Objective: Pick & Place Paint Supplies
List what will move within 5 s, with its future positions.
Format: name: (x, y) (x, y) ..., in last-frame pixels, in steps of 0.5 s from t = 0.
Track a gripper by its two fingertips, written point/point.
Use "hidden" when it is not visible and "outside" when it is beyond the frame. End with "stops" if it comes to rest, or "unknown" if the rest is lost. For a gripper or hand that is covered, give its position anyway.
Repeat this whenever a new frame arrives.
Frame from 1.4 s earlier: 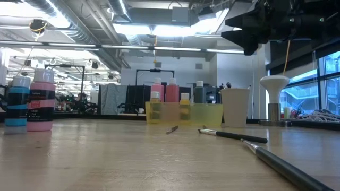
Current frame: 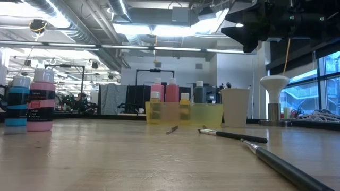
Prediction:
robot's right gripper: (225, 18)/(221, 31) (225, 18)/(221, 31) (225, 20)/(221, 33) (226, 19)/(221, 32) (226, 19)/(221, 32) (226, 17)/(221, 30) (226, 19)/(221, 32) (226, 18)/(221, 32) (228, 16)/(222, 30) (230, 15)/(222, 28) (233, 12)/(223, 25)

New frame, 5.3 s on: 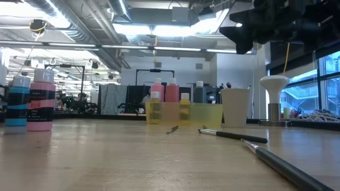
purple paint bottle: hidden hidden (100, 40) (139, 44) (188, 49) (191, 50) (197, 52) (210, 51) (229, 29) (226, 18) (222, 6)
pink paint bottle with black label: (41, 101) (52, 109) (63, 117) stops
robot's left gripper: outside (52, 6)/outside (82, 11)/(86, 4) (140, 18)/(145, 11) (170, 28)/(175, 22) (175, 28)/(179, 21) (176, 27)/(182, 17) (178, 24)/(184, 13) (159, 39)/(164, 39) (205, 21)/(210, 12) (207, 13)/(211, 2)
robot's right gripper: (229, 18)/(219, 30) (222, 12)/(211, 25) (217, 17)/(209, 29) (214, 19)/(207, 30) (195, 31)/(192, 41) (185, 40)/(182, 49) (186, 46)/(184, 50) (201, 50)/(201, 53) (224, 13)/(224, 19) outside outside

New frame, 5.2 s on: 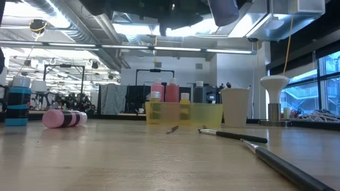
purple paint bottle: (222, 3) (222, 4) (222, 5) (221, 4) (218, 5) (215, 4) (214, 4) (214, 5) (213, 9) (213, 14) (212, 18)
robot's left gripper: (203, 18)/(209, 9) (206, 14)/(211, 4) (207, 13)/outside (211, 23)/(222, 7) (213, 17)/(224, 2) (214, 17)/outside (214, 18)/(224, 4) (216, 16)/(223, 6) (215, 31)/(222, 23) (214, 40)/(221, 33) (214, 40)/(221, 33)

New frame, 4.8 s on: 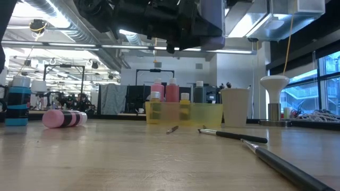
purple paint bottle: (212, 17) (212, 20) (212, 23) (215, 23) (221, 19) (221, 25) (210, 45) (200, 66) (198, 83) (195, 93) (195, 96)
robot's left gripper: (214, 39)/(221, 33) (214, 39)/(221, 32) (205, 40)/(217, 35) (192, 37)/(204, 41) (177, 58)/(184, 68) (159, 51)/(165, 61) (140, 41)/(144, 40) (132, 60)/(137, 58) (146, 50)/(148, 45) (146, 50)/(148, 45) (147, 53)/(149, 49)
robot's right gripper: outside outside outside outside/(208, 2) outside (204, 4)/(203, 10) (194, 24)/(194, 27) (196, 44)/(196, 46) (193, 62)/(193, 64) (189, 71)/(190, 72) (189, 74)/(190, 75)

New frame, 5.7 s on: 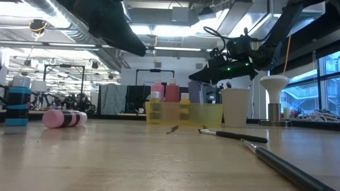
robot's left gripper: (145, 55)/(146, 52) (145, 56)/(143, 51) (144, 56)/(142, 50) (144, 55)/(140, 48) (144, 55)/(142, 46) (144, 62)/(147, 52) (144, 62)/(147, 51) (135, 59)/(136, 46) (135, 58)/(135, 46) (138, 57)/(142, 48) (139, 57)/(141, 48)
robot's right gripper: (189, 77)/(190, 78) (188, 81)/(189, 82) (187, 81)/(188, 83) (186, 80)/(189, 83) (188, 65)/(190, 69) (190, 44)/(191, 50) (235, 2)/(217, 18) outside/(233, 7) (296, 14)/(275, 37) outside/(323, 87) outside

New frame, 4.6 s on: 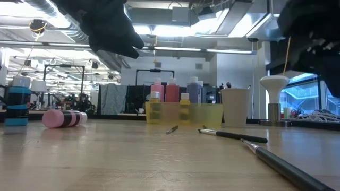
robot's right gripper: outside/(338, 96) outside outside outside outside outside outside outside outside outside (319, 22)/(319, 22)

